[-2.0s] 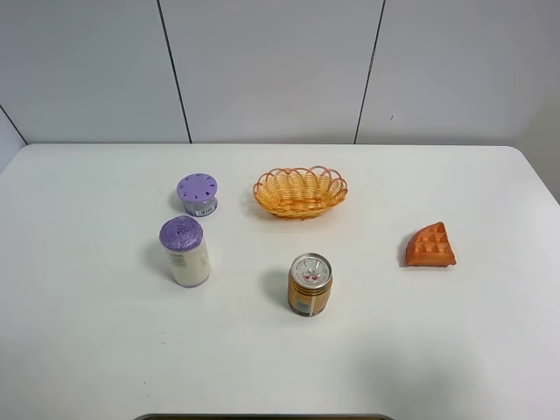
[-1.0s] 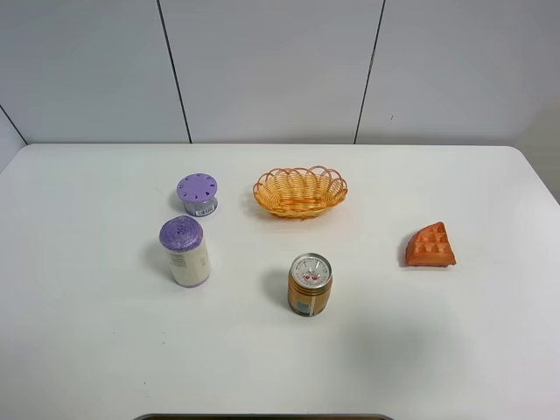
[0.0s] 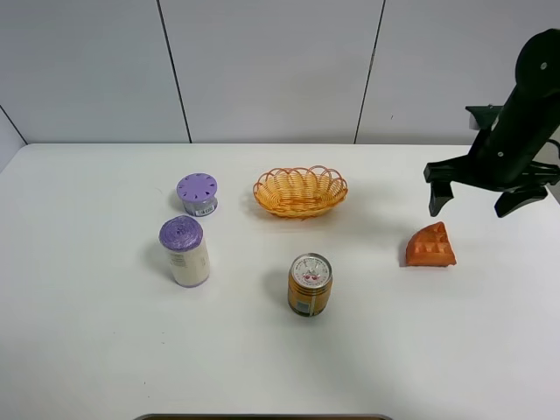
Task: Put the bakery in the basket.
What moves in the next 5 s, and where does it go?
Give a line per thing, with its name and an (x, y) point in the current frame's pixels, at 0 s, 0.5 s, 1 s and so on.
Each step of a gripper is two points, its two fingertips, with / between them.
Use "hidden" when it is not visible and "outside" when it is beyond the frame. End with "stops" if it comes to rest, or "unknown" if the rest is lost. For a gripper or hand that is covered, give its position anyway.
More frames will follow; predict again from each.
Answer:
black robot gripper: (433, 215)/(499, 216) (419, 228)/(482, 229) (409, 236)/(470, 237) (405, 236)/(467, 237) (401, 240)/(462, 241) (403, 244)/(464, 245) (402, 243)/(461, 244) (399, 254)/(455, 255) (401, 253)/(451, 253) stops

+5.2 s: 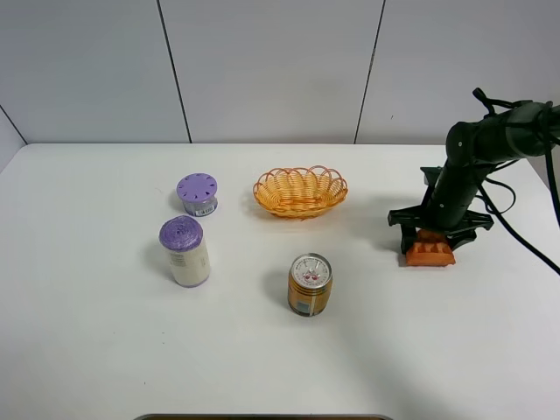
orange waffle wedge: (430, 247) (436, 219) (420, 179) (343, 157) (316, 172) (303, 186) (302, 191) stops
black robot gripper: (403, 253)/(449, 252) (409, 224)/(457, 225) (393, 180)/(441, 185) (318, 158)/(363, 160) (293, 170)/(335, 171) (280, 182)/(322, 181) (277, 186)/(324, 186) (278, 190)/(327, 190) outside outside outside

